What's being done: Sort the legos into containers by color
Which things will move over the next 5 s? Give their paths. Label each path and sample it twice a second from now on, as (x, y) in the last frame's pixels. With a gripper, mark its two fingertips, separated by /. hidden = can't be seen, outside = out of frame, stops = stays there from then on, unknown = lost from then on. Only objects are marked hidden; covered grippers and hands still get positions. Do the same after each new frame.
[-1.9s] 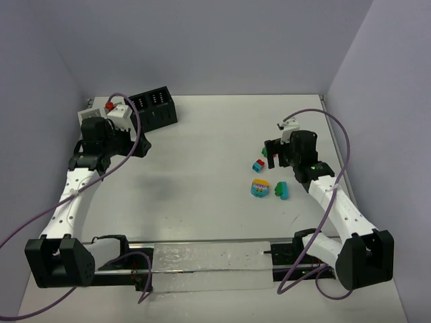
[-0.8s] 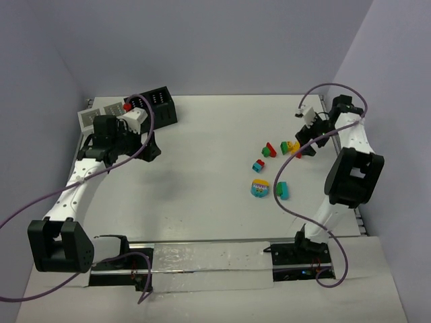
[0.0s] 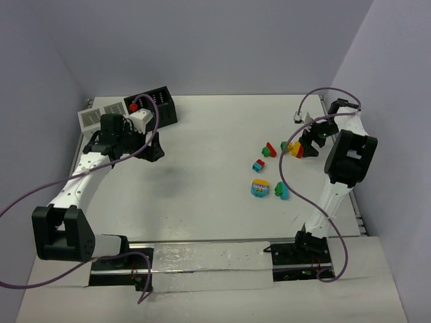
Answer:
yellow lego brick: (296, 149) (296, 149) (296, 149) (295, 150) (289, 150) (248, 143) (212, 152) (196, 159) (193, 157) (190, 156) (185, 156)
red lego brick: (300, 150) (300, 150) (300, 150) (300, 150) (294, 151) (254, 145) (218, 154) hidden hidden hidden hidden
robot's left gripper: (147, 147)/(164, 153) (147, 148)/(164, 154) (147, 148)/(164, 155) (147, 148)/(164, 155) (148, 148)/(164, 153) (157, 131)/(171, 133) (176, 134)/(185, 135) (186, 145)/(194, 145) (190, 149)/(197, 149) (194, 151)/(196, 151) (186, 150)/(189, 150)
robot's right gripper: (302, 156)/(307, 141) (297, 158)/(301, 143) (298, 159)/(301, 145) (298, 157)/(301, 146) (297, 157)/(300, 145) (265, 143)/(267, 126) (213, 165)/(212, 146) (203, 170)/(204, 151) (198, 170)/(199, 150) (198, 169)/(199, 149) (195, 168)/(196, 149)

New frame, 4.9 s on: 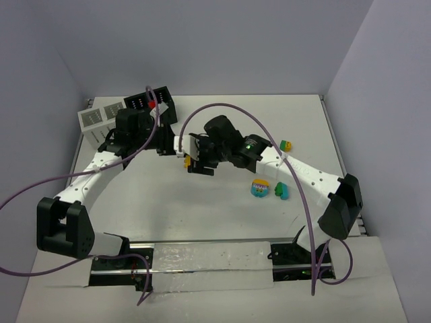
yellow lego brick: (187, 157) (167, 144) (145, 106) (151, 93) (157, 88) hidden hidden hidden hidden hidden hidden
red lego brick: hidden hidden hidden hidden hidden (219, 153) (212, 146) (199, 143) (191, 150) (190, 152) (171, 130)
robot's left gripper: (188, 151)/(191, 151) (167, 138)/(170, 137) (136, 97)/(144, 97) (143, 86)/(150, 86) (148, 81)/(156, 81) (147, 83)/(162, 83) (151, 78)/(166, 79) (178, 128)/(185, 126) (190, 145)/(194, 142) (193, 148)/(195, 146) (181, 136)/(185, 135)
robot's right gripper: (195, 169)/(196, 149) (211, 169)/(213, 150) (222, 161)/(228, 144) (222, 161)/(228, 145) (221, 162)/(228, 146) (220, 160)/(226, 145) (213, 154)/(220, 139) (197, 150)/(202, 134) (189, 159)/(192, 140) (189, 160)/(192, 141) (191, 159)/(197, 134)

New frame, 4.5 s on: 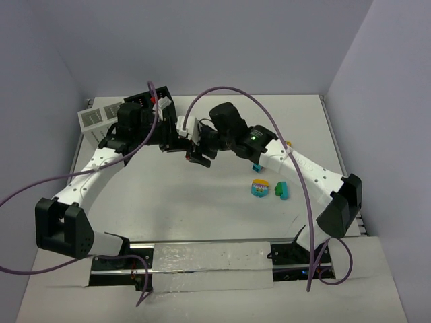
red lego brick: (190, 152) (171, 130) (152, 107) (135, 87) (135, 89) hidden (144, 106) stops
robot's left gripper: (193, 148)/(195, 146) (181, 136)/(185, 135) (142, 88)/(150, 88) (129, 88)/(137, 88) (130, 91)/(138, 90) (130, 94)/(140, 94) (124, 83)/(140, 83) (121, 88)/(140, 90) (132, 111)/(151, 113) (134, 114)/(152, 116) (135, 115)/(153, 117)
robot's right gripper: (189, 160)/(192, 141) (191, 159)/(198, 134) (223, 138)/(237, 122) (225, 139)/(239, 123) (225, 139)/(239, 123) (226, 140)/(239, 124) (229, 141)/(243, 125) (252, 129)/(271, 120) (269, 135)/(286, 131) (268, 144)/(276, 140) (264, 153)/(277, 145)

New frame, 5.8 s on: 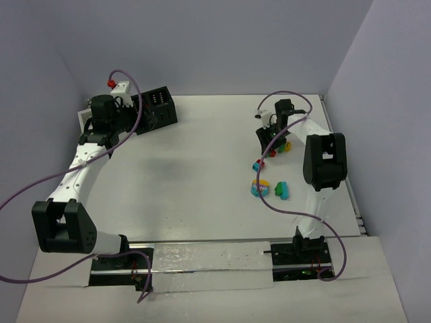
flat red lego brick: (271, 149) (271, 149) (251, 144) (209, 145) (206, 145) (205, 144) (204, 144) (204, 146) (204, 152) (202, 158) (201, 160)
small green lego brick: (266, 153) (266, 153) (246, 147) (207, 151) (204, 151) (203, 151) (202, 150) (201, 152) (200, 158) (198, 165) (198, 167)
robot's left gripper: (140, 119)/(156, 119) (145, 126)/(160, 124) (160, 134)/(170, 130) (186, 143)/(195, 137) (197, 149)/(205, 144) (197, 150)/(205, 144) (199, 150)/(205, 146) (202, 150)/(206, 147) (199, 155)/(202, 154) (197, 159)/(198, 162) (197, 160)/(198, 163)
robot's right gripper: (263, 154)/(271, 150) (263, 154)/(270, 150) (247, 141)/(254, 135) (208, 154)/(213, 145) (205, 153)/(209, 145) (203, 154)/(208, 145) (203, 153)/(207, 144) (202, 154)/(207, 145) (200, 156)/(210, 137) (211, 164)/(213, 150) (207, 169)/(208, 158)

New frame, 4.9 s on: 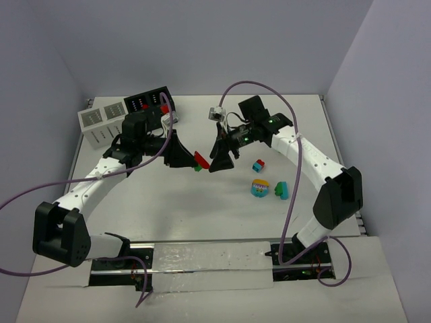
flat red lego brick: (201, 159) (201, 160) (201, 160) (201, 160) (211, 139) (216, 129) (215, 128) (210, 132) (202, 140) (189, 149) (184, 157)
small green lego brick: (198, 167) (199, 168) (198, 168) (198, 168) (158, 150) hidden hidden hidden hidden hidden hidden
robot's left gripper: (197, 160)/(198, 163) (198, 161)/(199, 164) (198, 161)/(199, 165) (198, 163)/(199, 166) (163, 155)/(166, 158) (110, 107)/(117, 107) (107, 111)/(114, 110) (101, 104)/(118, 102) (127, 114)/(140, 115) (169, 145)/(177, 147) (177, 147)/(181, 151)
robot's right gripper: (208, 170)/(209, 157) (204, 168)/(204, 163) (203, 168)/(204, 163) (203, 168)/(204, 163) (215, 145)/(217, 141) (217, 135)/(221, 131) (216, 136)/(220, 131) (212, 139)/(217, 134) (204, 148)/(208, 142) (192, 157)/(195, 150) (186, 165)/(188, 159)

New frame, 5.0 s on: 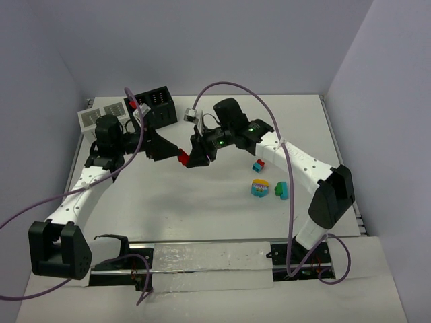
flat red lego brick: (183, 157) (182, 159) (181, 160) (144, 105) (134, 101) (134, 101) (143, 107) stops
small blue and red lego stack: (258, 166) (258, 166) (258, 166) (258, 166) (258, 166) (258, 166) (258, 166) (258, 166) (257, 165) (244, 160) (211, 149)
robot's left gripper: (178, 147)/(182, 151) (182, 150)/(183, 153) (180, 150)/(182, 153) (137, 96)/(144, 96) (126, 95)/(134, 95) (123, 92)/(137, 91) (121, 91)/(139, 92) (123, 101)/(141, 102) (133, 119)/(148, 119) (149, 139)/(160, 137) (167, 143)/(173, 139)
robot's right gripper: (186, 166)/(188, 159) (183, 166)/(185, 160) (184, 168)/(186, 158) (205, 150)/(214, 141) (220, 147)/(232, 138) (225, 148)/(239, 138) (246, 159)/(259, 146) (251, 170)/(265, 159) (254, 168)/(262, 162) (243, 161)/(251, 155) (207, 151)/(211, 144)

